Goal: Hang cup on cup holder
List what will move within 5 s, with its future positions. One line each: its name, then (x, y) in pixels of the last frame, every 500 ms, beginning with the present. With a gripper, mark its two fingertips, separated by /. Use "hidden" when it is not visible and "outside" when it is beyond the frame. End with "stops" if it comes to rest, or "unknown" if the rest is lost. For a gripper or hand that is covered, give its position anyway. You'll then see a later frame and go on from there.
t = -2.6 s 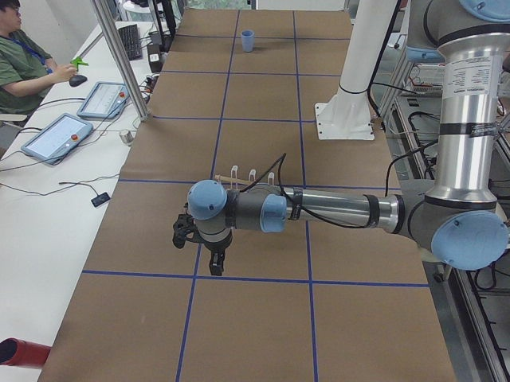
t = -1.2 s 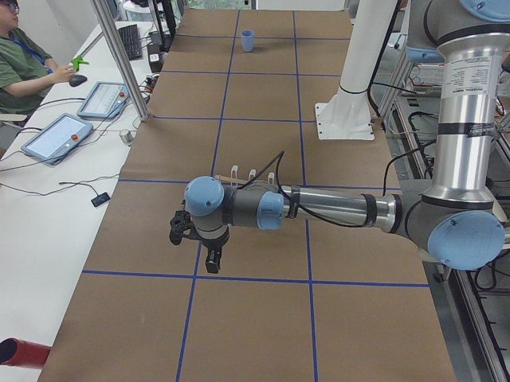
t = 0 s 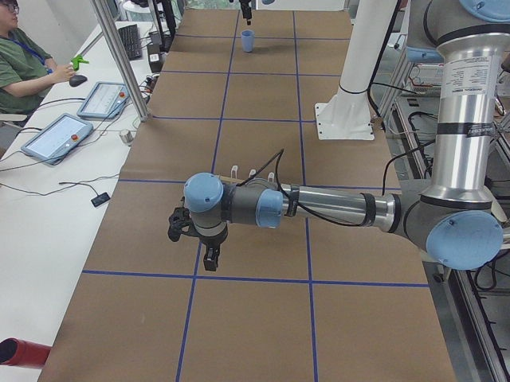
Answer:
light blue cup: (248, 41) (248, 41) (248, 41) (247, 41) (245, 40) (240, 36) (237, 33) (243, 30) (251, 26) (260, 22) (266, 23)
robot's left gripper: (215, 265)/(220, 237) (214, 263)/(220, 235) (213, 263)/(219, 235) (213, 262)/(219, 234) (213, 261)/(219, 233) (201, 248)/(209, 221) (185, 215)/(193, 188) (193, 175)/(199, 148) (212, 142)/(217, 115) (231, 106)/(233, 81) (245, 71)/(244, 48)
robot's right gripper: (250, 26)/(246, 20) (250, 32)/(246, 26) (248, 35)/(244, 29) (247, 36)/(246, 34) (245, 34)/(245, 34) (240, 29)/(240, 29) (238, 28)/(238, 28) (244, 28)/(244, 28) (252, 25)/(252, 26) (259, 24)/(259, 25) (267, 27)/(267, 28)

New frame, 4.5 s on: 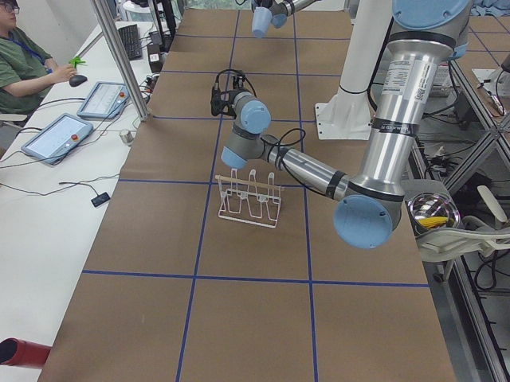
light blue cup: (261, 22) (267, 23) (273, 24) (279, 25) (280, 26) (282, 26) (282, 26) (283, 26) (284, 27) (280, 29) (263, 36)
robot's left gripper: (232, 104)/(234, 79) (246, 69)/(244, 47) (265, 56)/(262, 34) (277, 49)/(274, 28) (282, 47)/(278, 26) (284, 46)/(281, 26) (285, 45)/(281, 25) (285, 42)/(282, 27) (286, 42)/(283, 27) (284, 42)/(281, 27) (274, 48)/(271, 32)
robot's right gripper: (260, 25)/(259, 25) (268, 27)/(267, 28) (273, 29)/(272, 30) (277, 33)/(276, 34) (278, 34)/(278, 35) (279, 35)/(279, 36) (280, 36)/(280, 37) (281, 33)/(280, 39) (283, 24)/(278, 43) (280, 25)/(276, 43) (260, 21)/(257, 36)

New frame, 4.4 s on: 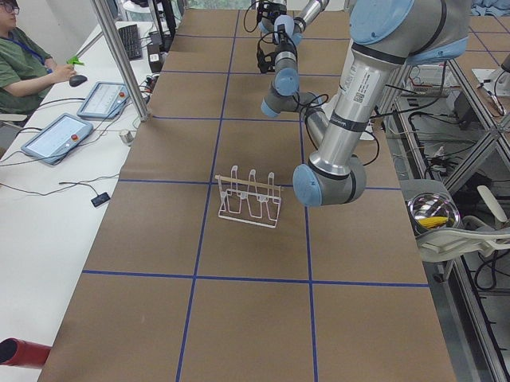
light blue cup: (284, 27) (266, 34) (250, 42) (241, 65) (233, 88) (226, 111) (229, 127) (232, 143) (229, 150) (229, 156) (231, 162)
robot's left gripper: (285, 43)/(282, 27) (278, 46)/(275, 30) (253, 54)/(251, 37) (237, 61)/(236, 43) (225, 79)/(226, 63) (228, 110)/(231, 98) (235, 128)/(239, 117) (228, 142)/(233, 131) (225, 149)/(230, 138) (224, 155)/(229, 145) (225, 162)/(230, 151)
robot's right gripper: (281, 25)/(276, 43) (267, 22)/(263, 38) (234, 18)/(232, 29) (213, 15)/(215, 19) (214, 16)/(215, 10) (232, 21)/(231, 13) (242, 20)/(240, 13) stops

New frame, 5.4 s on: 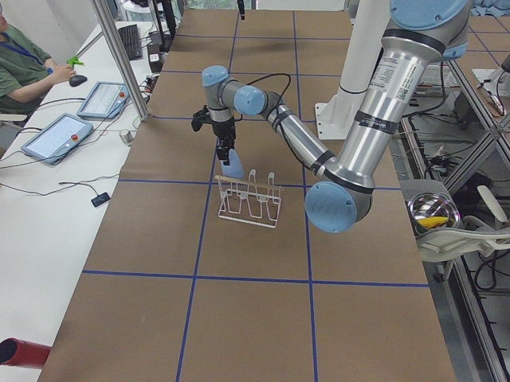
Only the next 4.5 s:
light blue cup: (232, 166) (233, 170) (235, 174) (237, 178) stops
robot's left gripper: (227, 165)/(232, 154) (230, 168)/(235, 156) (229, 170)/(236, 155) (220, 167)/(228, 151) (209, 190)/(216, 169) (196, 235)/(204, 209) (204, 267)/(210, 239) (212, 276)/(216, 248) (215, 281)/(220, 252) (215, 281)/(220, 253)
robot's right gripper: (244, 20)/(242, 14) (244, 20)/(242, 13) (243, 21)/(241, 14) (240, 18)/(237, 10) (241, 15)/(240, 7) (246, 11)/(245, 4) (250, 8)/(250, 1) stops

